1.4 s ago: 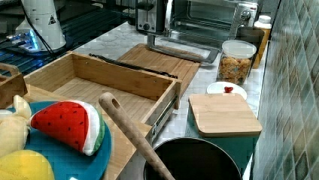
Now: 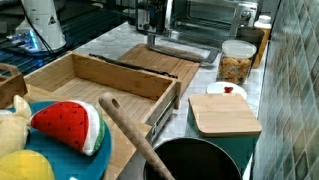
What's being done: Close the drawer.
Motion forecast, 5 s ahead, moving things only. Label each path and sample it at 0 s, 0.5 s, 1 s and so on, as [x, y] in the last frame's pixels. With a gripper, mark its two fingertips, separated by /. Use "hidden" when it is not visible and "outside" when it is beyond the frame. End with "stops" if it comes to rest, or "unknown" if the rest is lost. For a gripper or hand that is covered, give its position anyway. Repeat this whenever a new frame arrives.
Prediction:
wooden drawer with black handle: [104, 91] [104, 91] [104, 91] [104, 91] [99, 95] [94, 100] [82, 111] [60, 132] [56, 136] stops
black robot gripper: [158, 31]/[159, 26] [157, 42]/[159, 40] [156, 54]/[158, 53] [145, 66]/[147, 66] [136, 72]/[138, 71] [128, 76]/[130, 75] [117, 85]/[119, 84] [99, 102]/[102, 101] [97, 106]/[100, 105] stops

